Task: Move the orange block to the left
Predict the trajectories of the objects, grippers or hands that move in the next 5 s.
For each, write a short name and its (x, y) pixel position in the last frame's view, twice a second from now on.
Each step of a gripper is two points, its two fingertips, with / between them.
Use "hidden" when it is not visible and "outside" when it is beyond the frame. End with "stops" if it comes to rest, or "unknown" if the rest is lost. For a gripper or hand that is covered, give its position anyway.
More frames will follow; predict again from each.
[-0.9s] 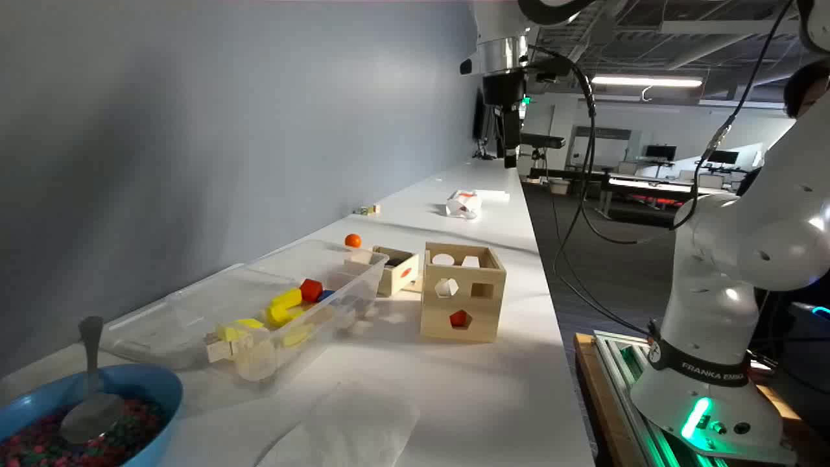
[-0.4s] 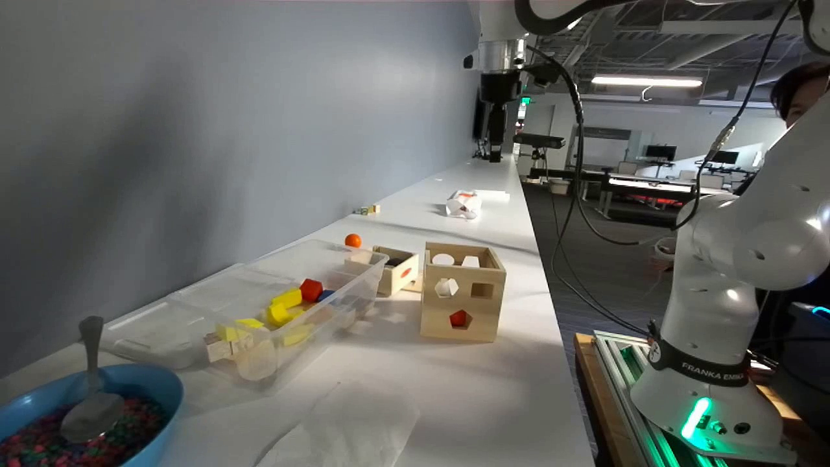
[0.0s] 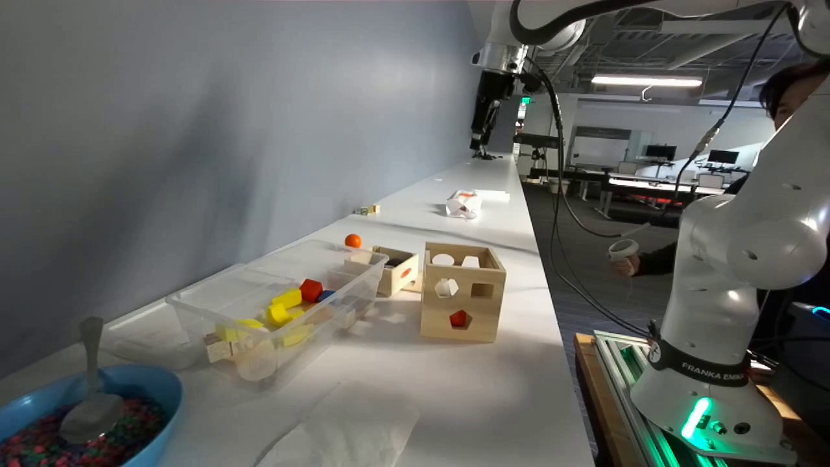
gripper: (484, 144)/(475, 149) (474, 141)/(465, 141) (474, 141)/(464, 141) (449, 148)/(437, 148) (405, 165)/(394, 167) (390, 180)/(379, 182) (386, 186)/(374, 188) (373, 207)/(361, 213) (366, 226)/(354, 233) stops

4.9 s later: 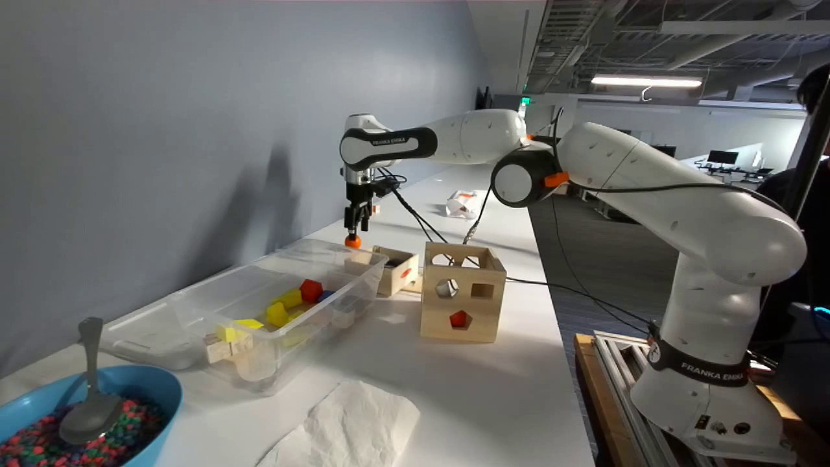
orange ball-shaped block: (353, 241) (353, 241) (353, 241) (345, 232) (322, 202) (301, 216) (303, 223) (296, 230) (274, 240) (231, 241) (227, 246)
gripper: (366, 230)/(355, 239) (360, 231)/(348, 241) (358, 236)/(348, 245) (354, 237)/(347, 243) (323, 200)/(319, 207) (292, 217)/(294, 223) (301, 223)/(311, 226) (293, 232)/(306, 235) (265, 242)/(286, 245) (219, 241)/(247, 247) (204, 247)/(237, 251)

